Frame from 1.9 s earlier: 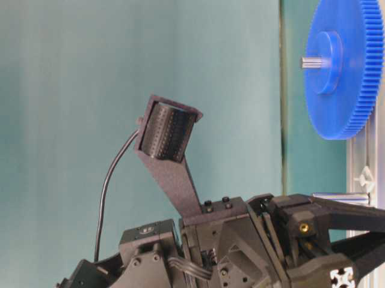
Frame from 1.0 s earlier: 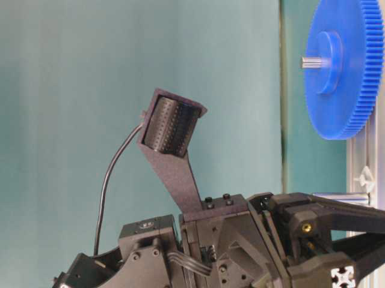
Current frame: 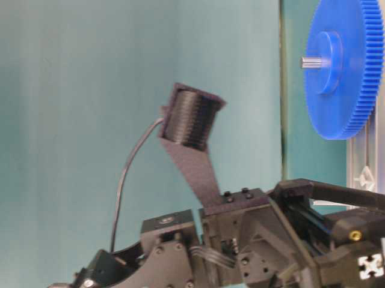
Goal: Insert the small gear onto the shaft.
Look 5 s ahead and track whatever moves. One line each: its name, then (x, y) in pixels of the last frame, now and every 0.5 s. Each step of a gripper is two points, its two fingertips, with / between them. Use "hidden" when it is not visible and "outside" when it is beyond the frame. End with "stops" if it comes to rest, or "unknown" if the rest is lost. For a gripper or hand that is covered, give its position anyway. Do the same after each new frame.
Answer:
small blue gear: hidden hidden hidden hidden hidden hidden hidden hidden (382, 231) (324, 227) (286, 224)

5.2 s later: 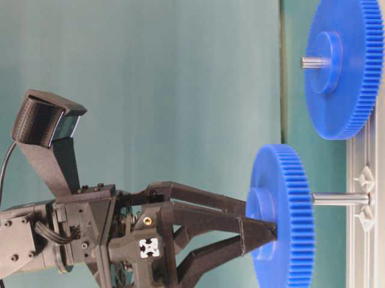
small blue gear: (282, 223) (282, 214) (293, 207) (307, 202) (314, 201) (315, 201) (315, 201) (315, 201) (315, 201) (337, 200) (341, 200)
black robot gripper: (265, 215)/(277, 231) (267, 205)/(277, 219) (279, 199)/(289, 210) (294, 194)/(304, 205) (302, 193)/(312, 203) (303, 193)/(313, 203) (303, 193)/(313, 203) (303, 193)/(313, 203) (302, 193)/(313, 204) (298, 212)/(309, 224) (278, 210)/(291, 224)

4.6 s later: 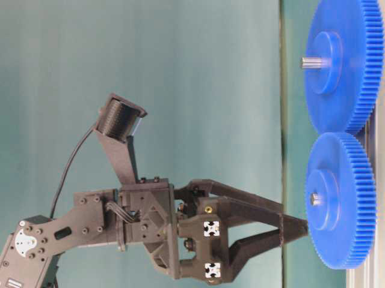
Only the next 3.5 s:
black robot gripper: (298, 215)/(308, 227) (275, 209)/(288, 224) (251, 204)/(269, 220) (230, 203)/(246, 220) (209, 204)/(221, 221) (192, 205)/(201, 221) (186, 202)/(194, 218) (180, 199)/(188, 215)

